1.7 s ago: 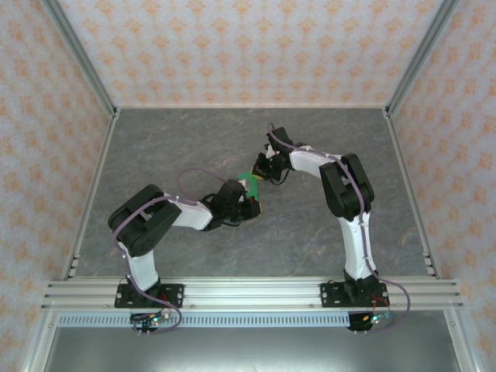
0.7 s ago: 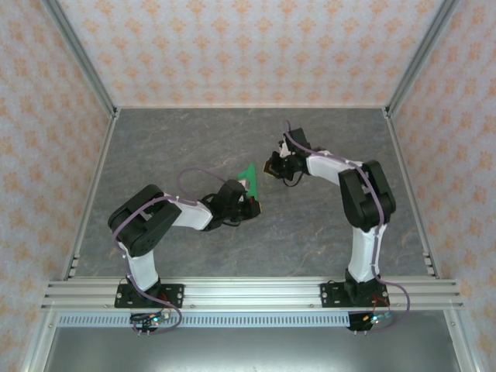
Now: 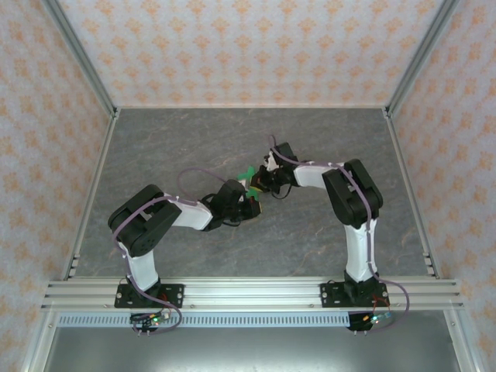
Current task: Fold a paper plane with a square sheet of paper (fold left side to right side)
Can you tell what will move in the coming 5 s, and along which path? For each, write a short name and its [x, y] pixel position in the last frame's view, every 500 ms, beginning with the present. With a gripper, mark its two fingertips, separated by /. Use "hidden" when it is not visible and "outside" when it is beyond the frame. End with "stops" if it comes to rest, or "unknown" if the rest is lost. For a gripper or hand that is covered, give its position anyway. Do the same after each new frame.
robot's left gripper: [259, 210]/[260, 210] [260, 211]/[261, 211] [260, 215]/[261, 215] [260, 218]/[260, 218] [259, 224]/[260, 224] [257, 222]/[257, 222] [261, 212]/[261, 212] [266, 221]/[266, 221] [263, 217]/[264, 217] [218, 189]/[228, 189] [203, 191]/[215, 190]
robot's right gripper: [251, 186]/[251, 186] [251, 180]/[251, 180] [251, 182]/[252, 182] [251, 182]/[252, 182] [251, 182]/[252, 182] [251, 182]/[252, 182] [251, 182]/[252, 182] [251, 182]/[252, 182] [252, 179]/[252, 179] [257, 152]/[270, 154] [258, 191]/[261, 191]

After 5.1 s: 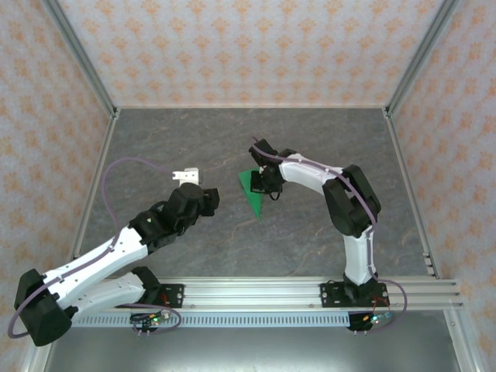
green paper plane: [253, 190] [258, 192] [268, 195] [267, 195] [266, 195] [266, 183] [266, 168] [267, 159] stops
robot's left gripper: [202, 191]/[214, 190] [200, 190]/[213, 189] [197, 191]/[214, 190] [197, 192]/[215, 191] [196, 191]/[215, 191] [194, 191]/[214, 190] [192, 191]/[212, 190] [192, 192]/[212, 191] [187, 191]/[210, 189] [146, 183]/[170, 172] [133, 191]/[159, 183]
robot's right gripper: [259, 191]/[260, 191] [264, 193]/[265, 194] [282, 192]/[292, 193] [266, 204]/[276, 204] [265, 206]/[270, 206] [264, 187]/[265, 187] [267, 169]/[268, 169] [267, 171]/[269, 171] [266, 166]/[275, 165] [310, 159]/[340, 162] [345, 191]/[371, 201]

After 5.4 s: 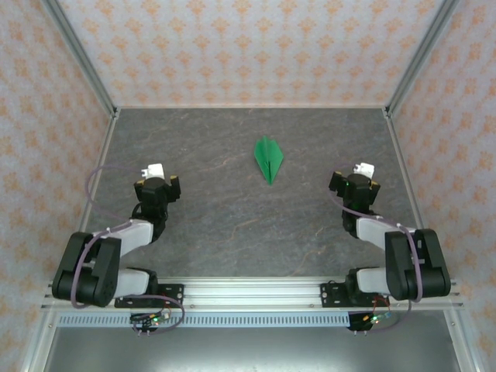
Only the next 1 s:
robot's left gripper: [146, 182]/[170, 179] [151, 173]/[178, 171] [151, 173]/[178, 171]

